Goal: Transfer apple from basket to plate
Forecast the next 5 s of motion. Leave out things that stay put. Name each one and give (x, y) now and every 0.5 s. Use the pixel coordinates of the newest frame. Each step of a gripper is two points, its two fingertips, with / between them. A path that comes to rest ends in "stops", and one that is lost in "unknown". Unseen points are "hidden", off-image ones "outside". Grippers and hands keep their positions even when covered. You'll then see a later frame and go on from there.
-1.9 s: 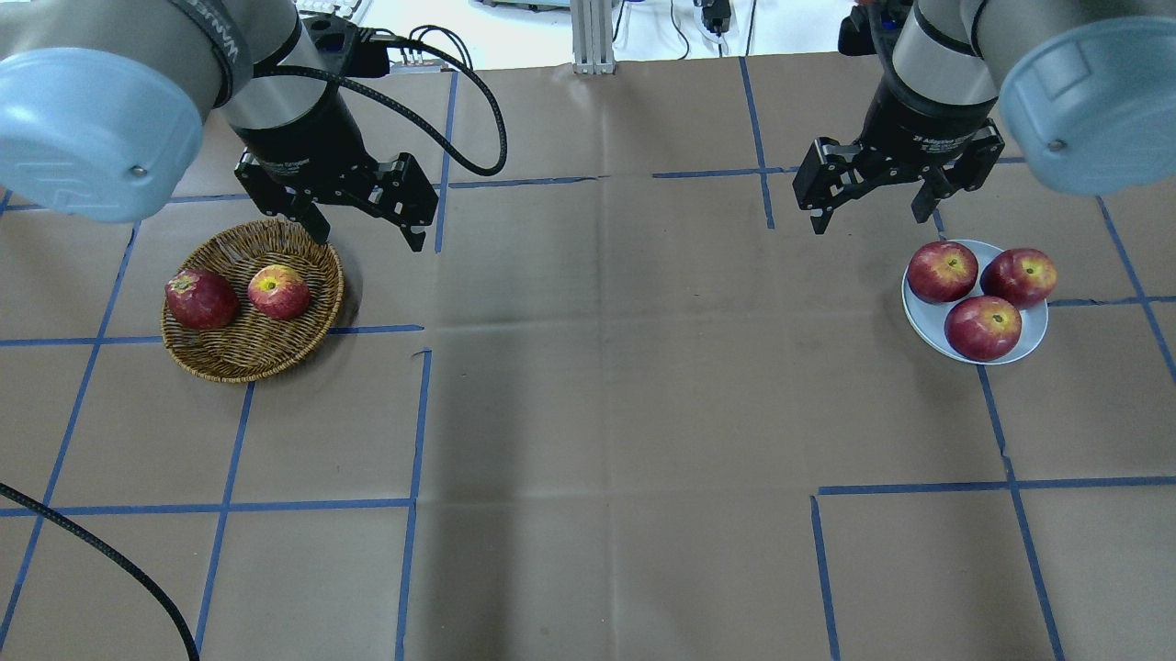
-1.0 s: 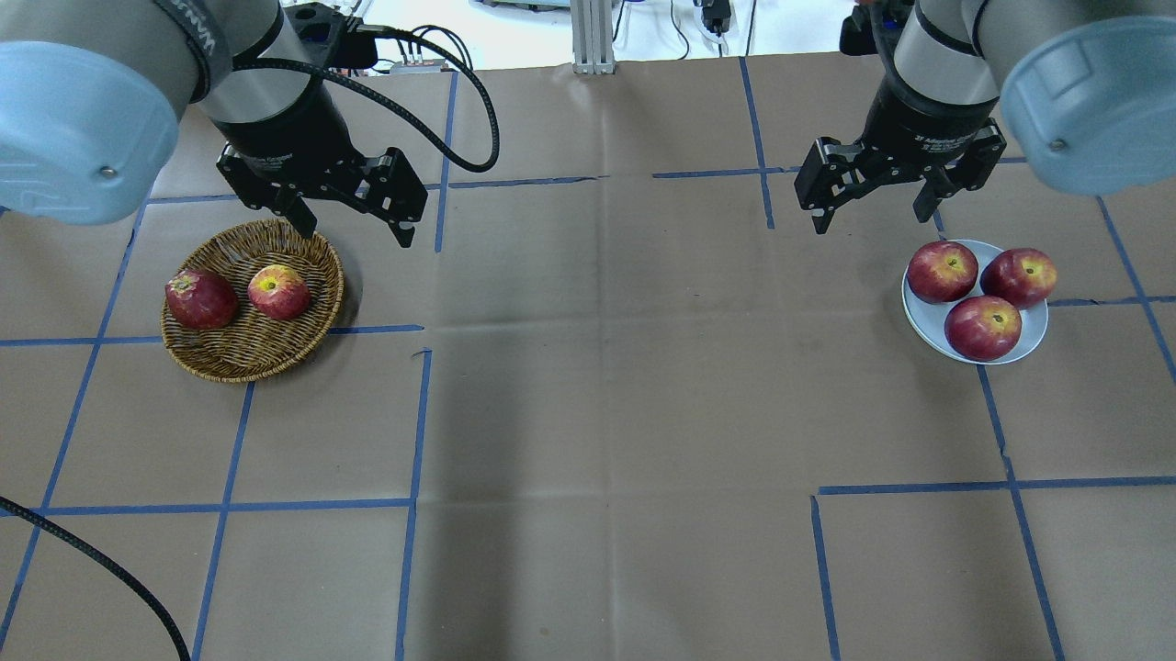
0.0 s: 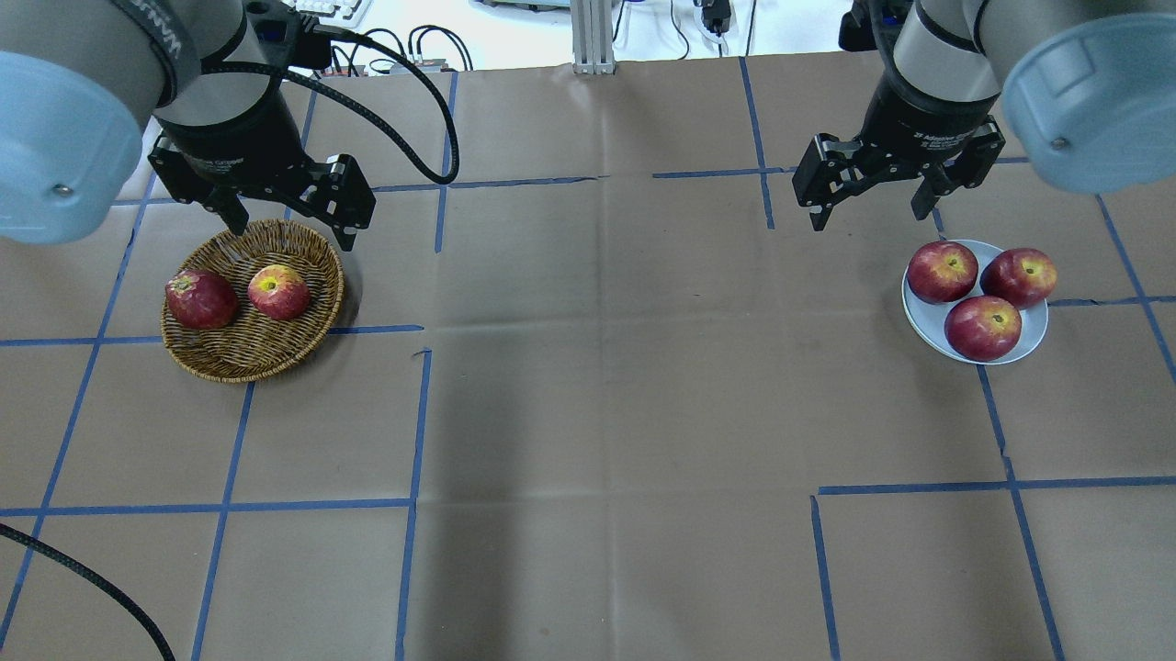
red and yellow apple: (277, 292) (277, 292) (277, 292) (277, 292) (277, 292) (277, 292) (277, 292) (277, 292) (276, 293) (272, 279) (314, 253)
robot's left gripper: (248, 229)/(346, 243) (246, 238)/(342, 248) (257, 242)/(345, 246) (217, 216)/(291, 231) (216, 227)/(279, 243) (239, 244)/(297, 259) (260, 258)/(316, 273) (252, 276)/(307, 289) (258, 290)/(307, 301) (265, 286)/(297, 294) (300, 249)/(340, 254)

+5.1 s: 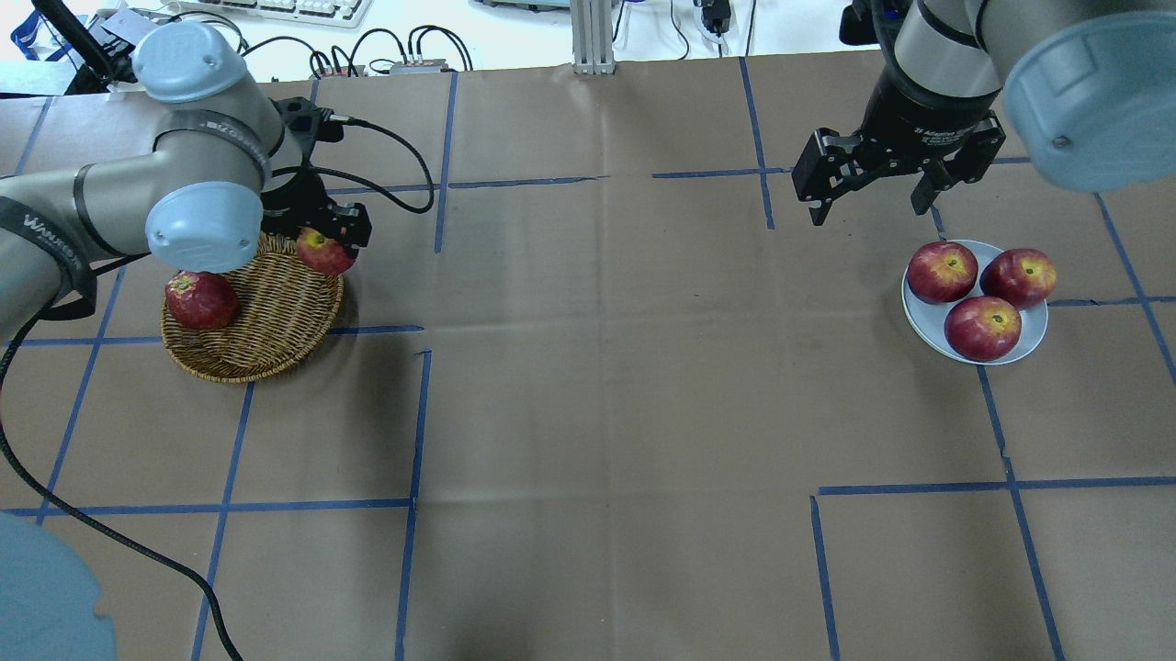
red and yellow apple: (325, 248) (467, 279) (570, 297) (614, 305) stops
robot's left gripper: (318, 246)/(359, 251) (454, 269)/(495, 267) (561, 302)/(597, 298) (599, 307)/(636, 303) (594, 313)/(632, 310) (584, 316)/(632, 313) (524, 271)/(595, 268) (327, 232)/(418, 227) (248, 265)/(351, 263) (260, 263)/(360, 261) (268, 282)/(366, 280)
robot's right gripper: (819, 216)/(912, 207) (819, 216)/(912, 207) (818, 216)/(912, 207) (818, 217)/(912, 207) (819, 217)/(912, 208) (819, 216)/(912, 206) (818, 215)/(911, 206) (819, 212)/(914, 202) (764, 207)/(856, 205) (612, 238)/(689, 238) (572, 288)/(639, 287)

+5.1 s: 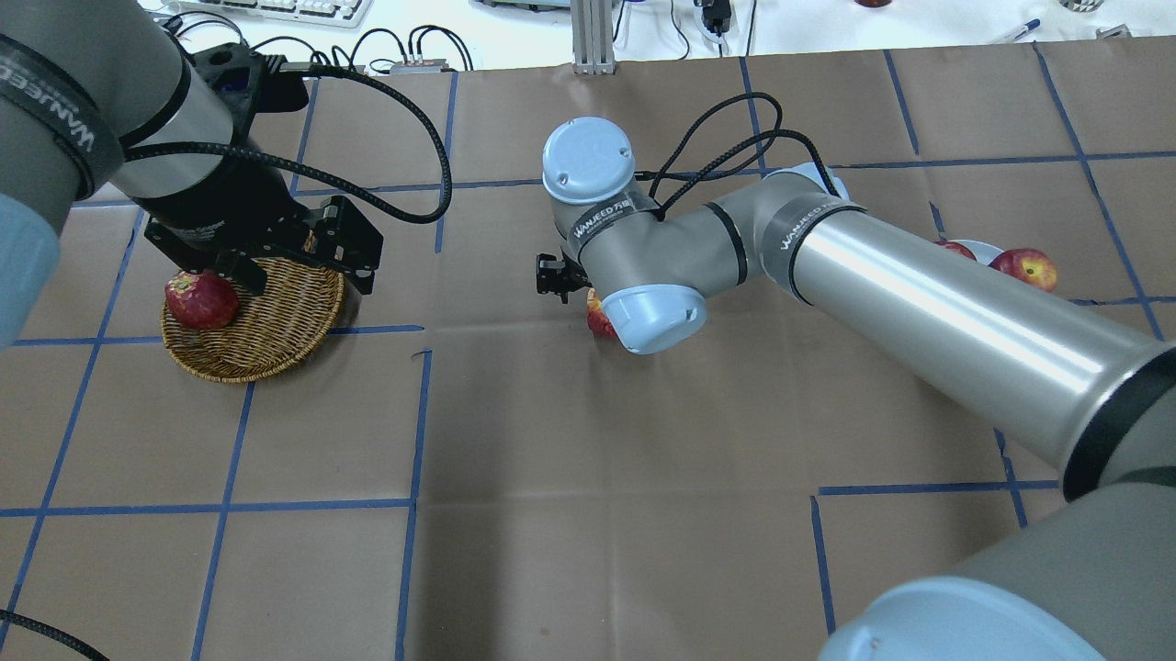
red and yellow apple: (610, 308) (610, 308) (610, 311) (644, 288) (771, 221) (917, 228) (1023, 271) (1022, 275) (1009, 274) stops
robot's right gripper: (572, 293)/(637, 292) (580, 308)/(643, 306) (591, 312)/(638, 311) (607, 282)/(646, 283) (737, 221)/(778, 219) (901, 231)/(944, 226) (992, 272)/(1033, 267) (993, 277)/(1033, 271) (975, 277)/(1016, 271) (973, 276)/(1022, 269) (978, 267)/(1037, 258)

